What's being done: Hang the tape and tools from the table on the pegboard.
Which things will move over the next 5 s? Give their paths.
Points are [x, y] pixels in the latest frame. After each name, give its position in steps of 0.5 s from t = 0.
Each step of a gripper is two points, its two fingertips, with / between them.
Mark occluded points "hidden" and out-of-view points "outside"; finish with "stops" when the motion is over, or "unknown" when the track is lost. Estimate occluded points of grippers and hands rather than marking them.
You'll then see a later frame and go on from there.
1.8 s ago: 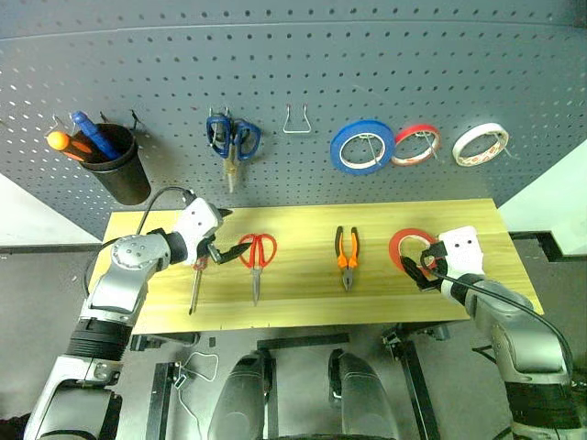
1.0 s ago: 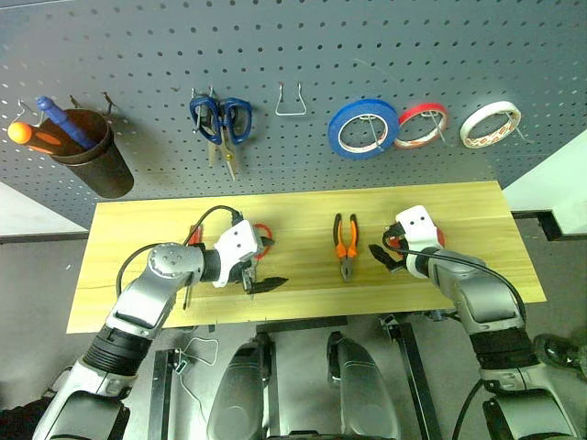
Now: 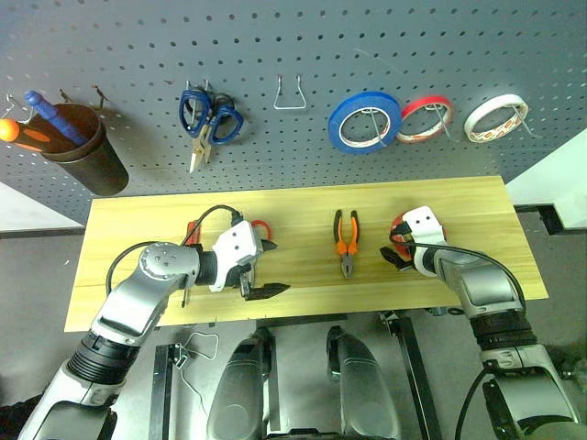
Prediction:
red tape roll: [418, 232] [417, 233] [415, 232] [418, 241] [453, 223] [477, 181] [475, 144] [458, 133] [446, 128] [441, 126] [436, 123]
left gripper: [278, 247]/[291, 286] [276, 244]/[290, 284] [275, 239]/[290, 280] [275, 234]/[289, 275] [276, 221]/[292, 264] [279, 205]/[297, 250] [280, 199]/[299, 244] [278, 199]/[297, 245] [273, 204]/[292, 249] [264, 212]/[284, 255] [256, 219]/[277, 262]
right gripper: [380, 248]/[404, 230] [380, 251]/[404, 232] [391, 247]/[405, 239] [396, 258]/[408, 250] [424, 242]/[439, 234] [441, 207]/[459, 198] [436, 174]/[456, 163] [421, 158]/[441, 149] [405, 159]/[427, 151] [389, 183]/[418, 172] [373, 207]/[409, 192]

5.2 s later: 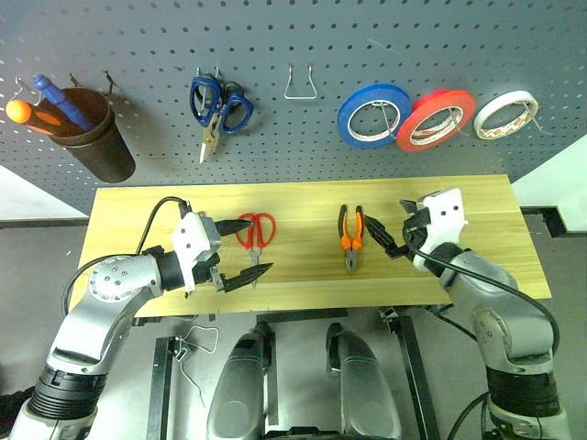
red tape roll: [436, 122] [428, 115] [428, 111] [431, 109] [424, 106] [423, 103] [426, 100] [427, 98] [429, 98] [432, 102] [433, 107]
orange and black pliers: [350, 237] [345, 236] [344, 234] [345, 233] [342, 231] [341, 230] [341, 228] [341, 226] [342, 220] [353, 225] [357, 206]
red-handled scissors: [255, 245] [249, 244] [247, 243] stops
red-handled screwdriver: [191, 254] [186, 255] [183, 255] [182, 255] [178, 256] [177, 257] [176, 255] [175, 254] [175, 254] [178, 253] [181, 252]
left gripper: [253, 222]/[273, 263] [249, 242]/[271, 281] [249, 247]/[272, 284] [250, 252]/[273, 291] [250, 253]/[273, 291] [250, 253]/[273, 292] [250, 257]/[274, 296] [249, 260]/[273, 299] [247, 255]/[272, 293] [241, 238]/[267, 274] [235, 220]/[264, 254]
right gripper: [363, 214]/[400, 201] [338, 229]/[363, 211] [327, 238]/[350, 223] [320, 231]/[352, 223] [327, 233]/[351, 230] [331, 234]/[350, 232] [332, 235]/[349, 232] [333, 234]/[349, 231] [334, 230]/[350, 225] [343, 239]/[362, 230] [344, 220]/[367, 208]

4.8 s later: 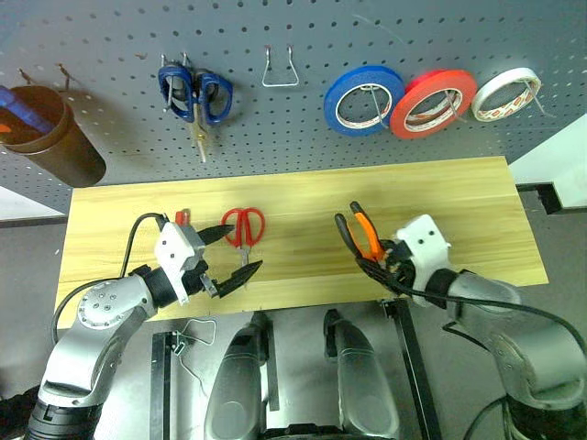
orange and black pliers: [367, 243] [342, 151] [317, 60] [294, 25] [271, 27] [278, 25] [283, 27] [289, 42] [289, 57] stops
left gripper: [235, 225]/[263, 260] [234, 211]/[265, 245] [234, 197]/[266, 229] [237, 193]/[270, 223] [241, 194]/[276, 225] [236, 185]/[274, 216] [209, 164]/[256, 192] [196, 157]/[247, 184] [196, 159]/[247, 184] [197, 159]/[248, 185] [193, 170]/[242, 195]
right gripper: [357, 259]/[378, 246] [325, 161]/[350, 152] [293, 62]/[321, 59] [265, 25]/[296, 25] [240, 27]/[273, 29] [249, 24]/[280, 27] [254, 25]/[286, 27] [264, 48]/[294, 48] [264, 69]/[304, 63] [276, 93]/[324, 76] [305, 161]/[347, 137]

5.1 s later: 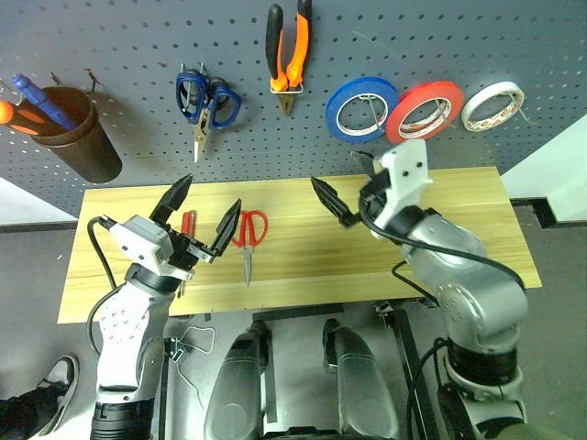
red-handled scissors: [248, 243] [249, 243] [250, 243] [250, 243] [250, 243] [253, 234] [257, 218] [262, 198] [243, 178] [224, 157] [210, 139]
left gripper: [192, 173]/[240, 198] [205, 203]/[249, 220] [219, 233]/[258, 241] [229, 257]/[265, 258] [233, 255]/[266, 256] [243, 244]/[260, 245] [247, 226]/[262, 228] [249, 203]/[266, 209] [229, 185]/[249, 190] [209, 166]/[233, 172] [195, 149]/[220, 155]
right gripper: [311, 177]/[351, 151] [308, 198]/[347, 171] [306, 219]/[342, 191] [303, 237]/[338, 207] [303, 237]/[338, 206] [308, 237]/[343, 206] [315, 238]/[349, 204] [327, 235]/[360, 195] [334, 228]/[370, 186] [342, 221]/[379, 176] [347, 219]/[385, 172]

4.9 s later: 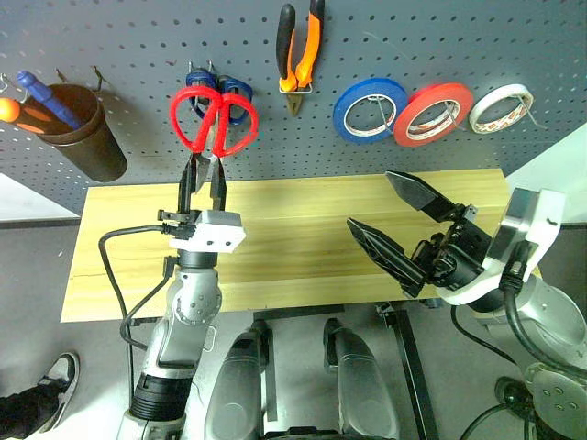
red tape roll: [433, 115] [431, 115] [431, 115] [431, 115] [429, 115] [428, 115] [428, 115] [428, 115] [428, 120] [427, 135] [421, 164]
orange and black pliers: [298, 59] [296, 59] [296, 59] [295, 59] [294, 59] [293, 59] [293, 59] [293, 59] [296, 64] [305, 81] [316, 118]
red-handled scissors: [208, 142] [216, 126] [216, 122] [212, 119] [209, 118] [209, 118] [209, 118] [210, 118] [216, 122] [229, 133] [250, 157]
red-handled screwdriver: [188, 250] [188, 250] [188, 250] [188, 250] [187, 251] [188, 251] [191, 252] [193, 252] [210, 248] [221, 224] [175, 150]
left gripper: [194, 152]/[219, 158] [201, 137]/[224, 143] [202, 137]/[230, 145] [197, 165]/[233, 174] [164, 207]/[204, 212] [155, 226]/[189, 228] [171, 234]/[194, 236] [187, 241]/[200, 243] [207, 238]/[219, 242] [217, 216]/[232, 222] [164, 141]/[187, 143]
right gripper: [347, 218]/[385, 171] [348, 220]/[386, 173] [348, 218]/[385, 171] [347, 221]/[385, 175] [345, 230]/[383, 184] [344, 235]/[381, 190] [343, 236]/[381, 192] [342, 237]/[380, 194] [343, 232]/[380, 187] [343, 225]/[379, 177] [337, 243]/[362, 188]

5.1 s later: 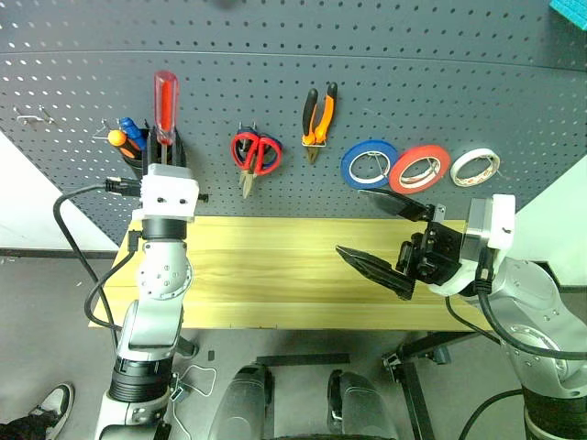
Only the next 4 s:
red tape roll: [419, 170] [423, 181] [420, 175] [418, 158] [417, 156] stops
orange and black pliers: [317, 125] [326, 137] [320, 130] [310, 112] [308, 110] stops
red-handled scissors: [253, 161] [264, 170] [256, 166] [243, 155] [240, 153] stops
red-handled screwdriver: [164, 137] [122, 55] [105, 65] [103, 77] [100, 71] [106, 70] [117, 87] [120, 110] hidden
left gripper: [152, 127]/[176, 128] [106, 38]/[132, 40] [91, 56]/[114, 56] [89, 65]/[111, 65] [85, 58]/[108, 58] [92, 58]/[115, 57] [101, 75]/[125, 73] [90, 79]/[131, 76] [52, 37]/[140, 32]
right gripper: [336, 247]/[359, 191] [329, 242]/[349, 185] [333, 257]/[348, 199] [342, 268]/[354, 210] [343, 269]/[356, 213] [343, 269]/[358, 214] [347, 266]/[364, 212] [346, 266]/[362, 213] [341, 263]/[360, 211]

